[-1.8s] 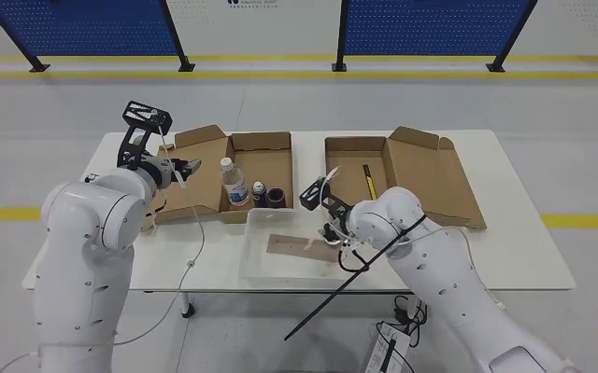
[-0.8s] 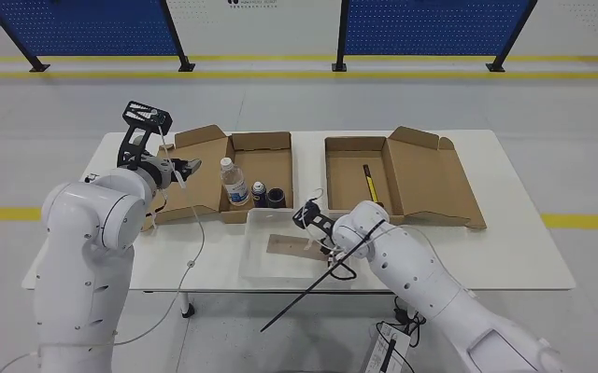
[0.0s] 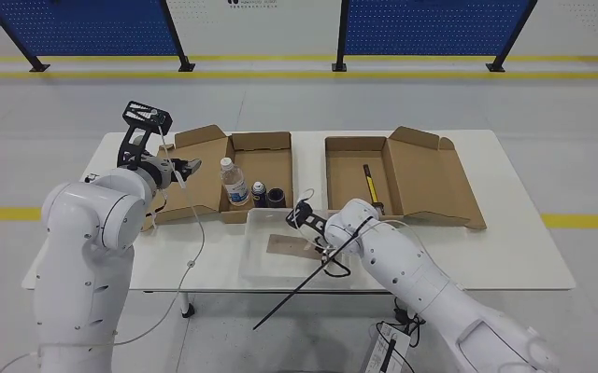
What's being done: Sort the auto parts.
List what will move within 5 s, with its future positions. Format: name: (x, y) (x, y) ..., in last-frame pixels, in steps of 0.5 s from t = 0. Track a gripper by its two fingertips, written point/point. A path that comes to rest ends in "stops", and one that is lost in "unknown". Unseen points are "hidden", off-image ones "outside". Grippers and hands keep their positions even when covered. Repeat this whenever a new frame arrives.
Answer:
white tape roll: hidden hidden hidden (318, 245) (315, 249) (313, 251) (313, 251) (311, 244) (309, 238) (307, 229) (306, 216)
robot's right gripper: (315, 250)/(329, 232) (307, 258)/(320, 238) (301, 258)/(313, 237) (315, 248)/(331, 228) (310, 257)/(324, 237) (316, 248)/(330, 230) (314, 253)/(327, 235) (315, 252)/(324, 241) (318, 245)/(319, 244) (310, 226)/(311, 226) (306, 217)/(307, 216)

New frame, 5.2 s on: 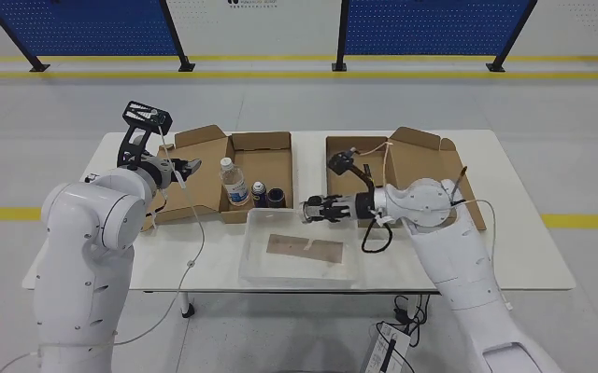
white tape roll: (306, 212) (301, 209) (305, 202) (314, 194) (348, 186) (362, 193) (362, 202) stops
robot's right gripper: (305, 213)/(306, 212) (300, 209)/(300, 209) (298, 210)/(298, 209) (313, 195)/(313, 195) (353, 184)/(354, 184) (368, 194)/(369, 194) (363, 204)/(366, 203) (349, 193)/(365, 189) (336, 155)/(356, 156) (344, 162)/(383, 166) (344, 162)/(383, 166)

